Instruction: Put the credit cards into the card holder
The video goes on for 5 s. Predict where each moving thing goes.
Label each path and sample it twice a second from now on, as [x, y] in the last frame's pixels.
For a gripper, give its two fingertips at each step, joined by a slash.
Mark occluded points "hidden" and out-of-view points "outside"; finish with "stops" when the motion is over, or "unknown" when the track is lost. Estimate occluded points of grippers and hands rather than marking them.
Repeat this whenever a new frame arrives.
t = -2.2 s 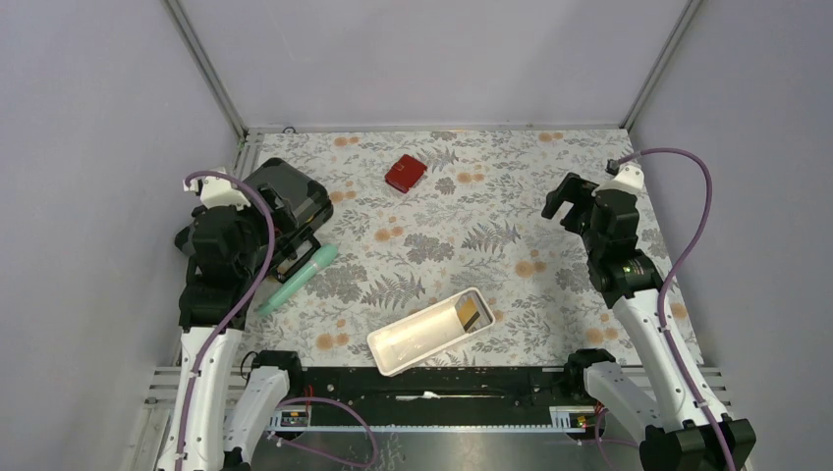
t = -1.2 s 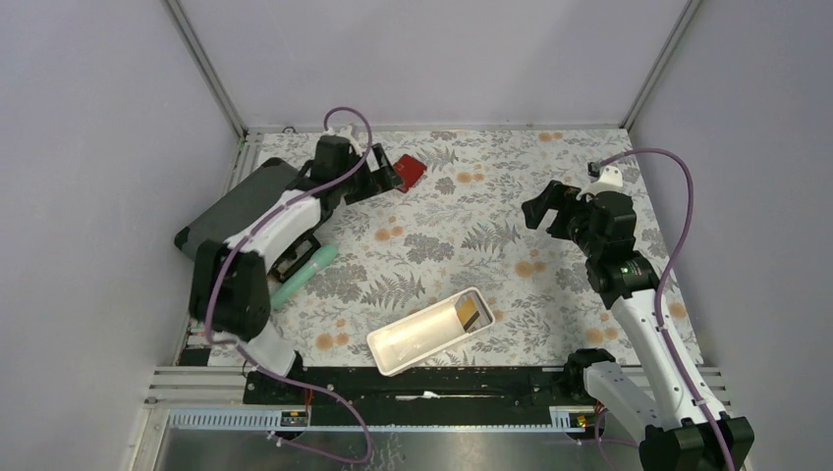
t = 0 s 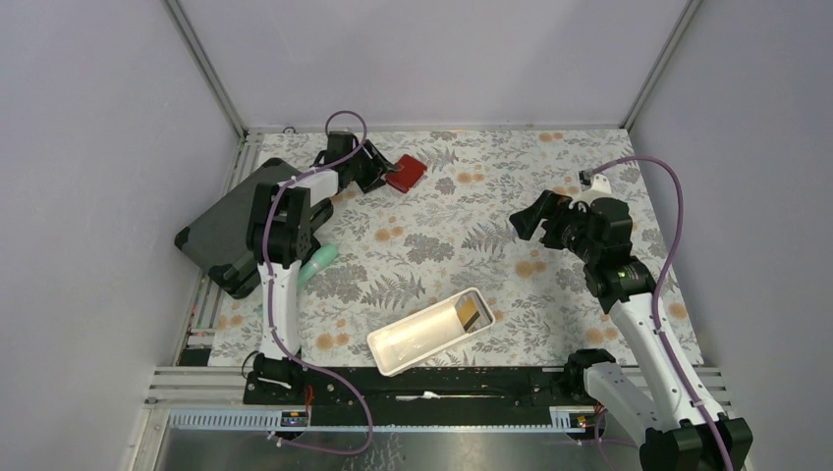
red card holder: [406, 173] [411, 171] [406, 172] [402, 198] [403, 228] [411, 240] [412, 245] [437, 226] [438, 226] [434, 246] [430, 248]
robot's left gripper: [384, 181]/[396, 169] [392, 175]/[393, 174] [390, 177]/[390, 176] [390, 184]/[392, 184] [389, 237]/[390, 238] [407, 258]/[408, 258] [414, 254]/[431, 265] [393, 231]/[432, 249] [395, 218]/[420, 232] [419, 225]/[422, 237] [423, 232]/[423, 234]
robot's right gripper: [512, 216]/[542, 222] [512, 217]/[541, 222] [511, 217]/[540, 223] [488, 218]/[506, 232] [427, 225]/[439, 238] [404, 238]/[418, 251] [410, 246]/[412, 248] [435, 220]/[437, 221] [432, 224]/[432, 223] [431, 249]/[430, 248] [432, 251]/[430, 249]

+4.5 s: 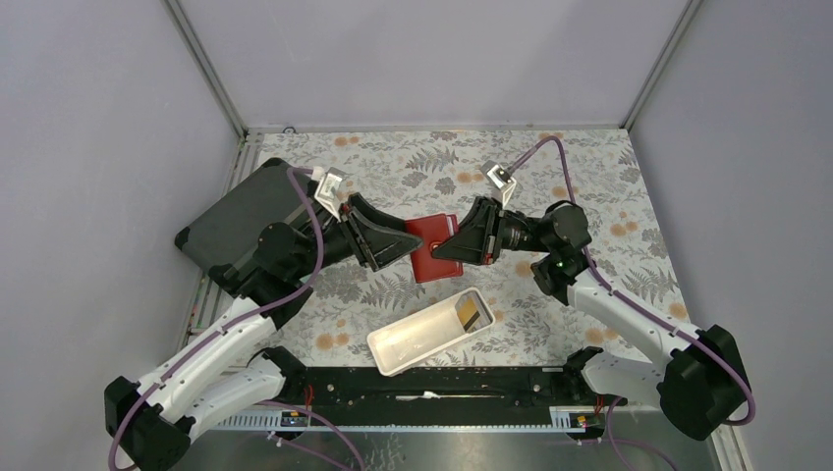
red card holder: [433, 248] [430, 248] [422, 245] [410, 242] [401, 239] [399, 235] [401, 225] [402, 226] [401, 226] [397, 231] [396, 253]
robot's left gripper: [420, 226]/[423, 237] [423, 232]/[423, 234] [409, 229]/[410, 230] [395, 227]/[396, 227] [393, 228]/[394, 228] [382, 226]/[401, 227] [395, 236]/[405, 239] [397, 231]/[401, 234] [403, 234]/[405, 234] [393, 240]/[395, 240] [394, 263]/[395, 264]
robot's right gripper: [431, 250]/[430, 248] [431, 251]/[430, 248] [430, 246]/[435, 234] [418, 249]/[425, 242] [416, 249]/[419, 247] [417, 245]/[417, 245] [419, 236]/[419, 236] [418, 236]/[418, 236] [419, 240]/[421, 237] [421, 222]/[433, 212] [411, 252]/[416, 244]

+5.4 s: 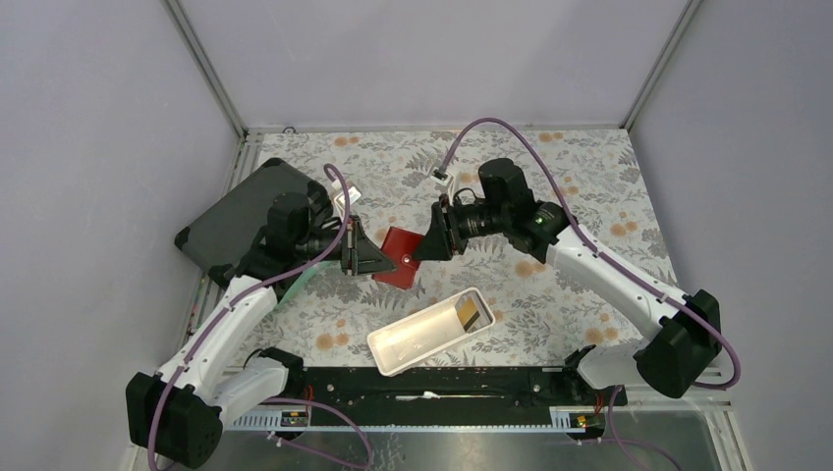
red card holder: [398, 258] [398, 261] [397, 266] [397, 269] [396, 267] [395, 265] [392, 262] [385, 258] [375, 244] [363, 232] [364, 230]
robot's left gripper: [396, 264]/[397, 265] [398, 268]/[398, 269] [397, 273]/[398, 274] [396, 275]/[397, 276] [395, 274]/[396, 275] [394, 270]/[395, 271] [392, 269]/[393, 269] [388, 264]/[389, 265] [373, 252]/[375, 252] [358, 238]/[361, 238] [361, 236]/[364, 237]
robot's right gripper: [412, 256]/[416, 251] [411, 262]/[414, 256] [408, 271]/[410, 266] [407, 277]/[408, 273] [407, 275]/[407, 274] [406, 270]/[406, 270] [403, 269]/[403, 269] [395, 276]/[395, 276] [408, 264]/[423, 247] [381, 244]/[395, 237] [375, 235]/[385, 233]

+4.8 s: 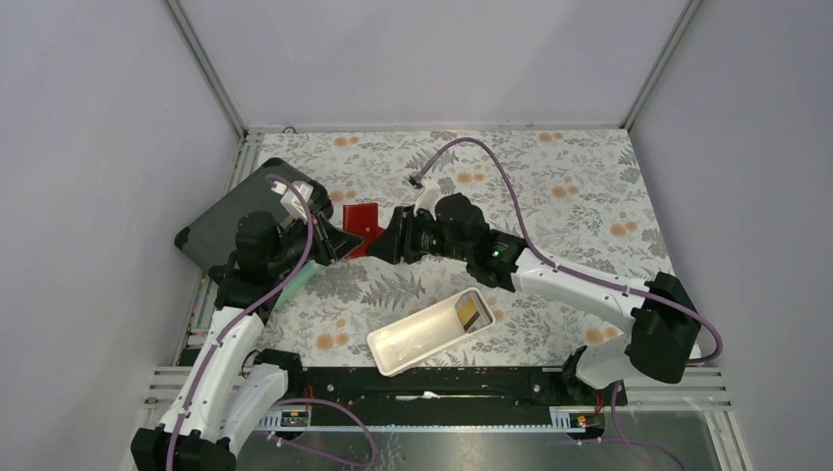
red card holder: [361, 230] [369, 230] [374, 233] [376, 234] [377, 235] [382, 235] [389, 234] [416, 224] [421, 235] stops
robot's left gripper: [359, 237]/[362, 237] [370, 239]/[372, 240] [374, 239]/[375, 240] [374, 240]/[375, 242] [376, 241]/[377, 243] [380, 244]/[380, 245] [373, 239]/[384, 250] [371, 235]/[396, 243] [401, 241]/[434, 248] [399, 240]/[434, 246] [376, 241]/[414, 244]
robot's right gripper: [367, 247]/[377, 245] [395, 228]/[404, 227] [390, 235]/[396, 232] [396, 244]/[401, 239] [396, 244]/[400, 239] [390, 244]/[393, 241] [397, 241]/[397, 241] [424, 226]/[424, 226] [429, 240]/[429, 240] stops

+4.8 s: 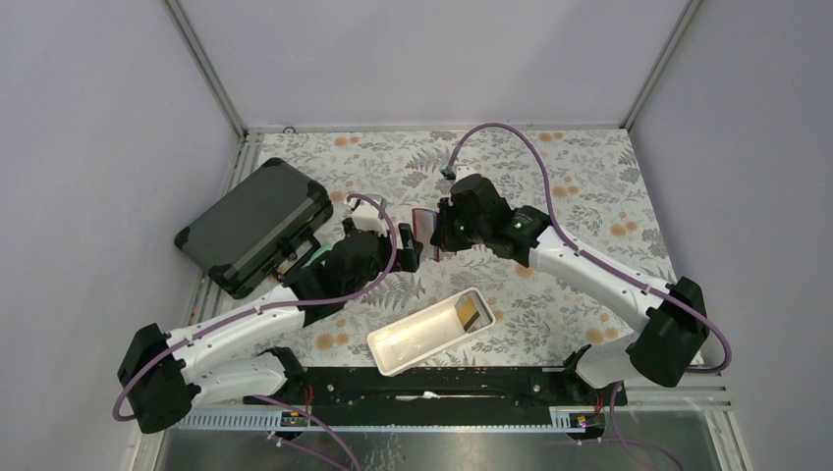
red card holder: [427, 234] [416, 238] [406, 242] [401, 245] stops
robot's left gripper: [383, 239]/[420, 243] [372, 247]/[397, 247] [405, 249]/[411, 250] [405, 253]/[406, 253] [404, 253]/[405, 253] [406, 254]/[407, 255] [407, 257]/[408, 257] [406, 259]/[407, 260] [401, 257]/[413, 264] [399, 252]/[417, 260] [398, 247]/[419, 252]
robot's right gripper: [434, 240]/[434, 240] [435, 240]/[435, 240] [427, 247]/[427, 247] [422, 253]/[427, 251] [418, 254]/[424, 251] [419, 255]/[421, 253] [419, 254]/[420, 254] stops

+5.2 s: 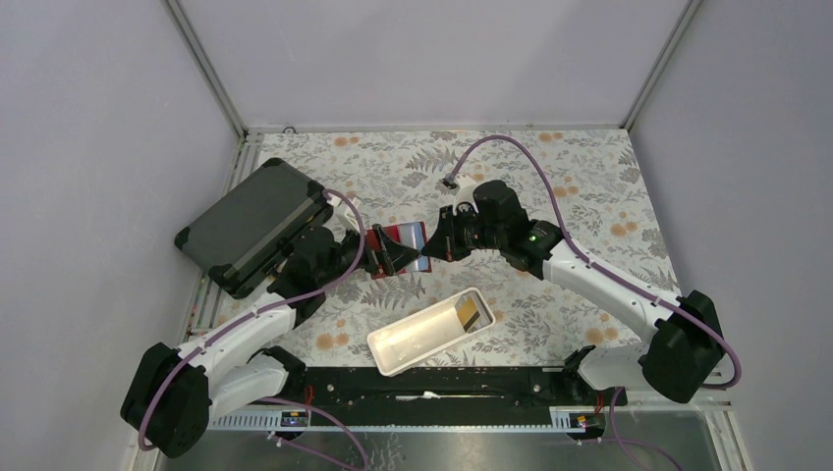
red card holder: [398, 248] [400, 248] [403, 248] [402, 248] [400, 251] [402, 252] [417, 250] stops
robot's left gripper: [399, 247]/[420, 251] [401, 248]/[416, 252] [398, 251]/[407, 253] [401, 253]/[403, 253] [401, 255]/[403, 255] [399, 255]/[402, 255] [389, 251]/[413, 254] [396, 253]/[421, 255] [377, 254]/[409, 252] [355, 251]/[385, 243] [382, 245]/[406, 240]

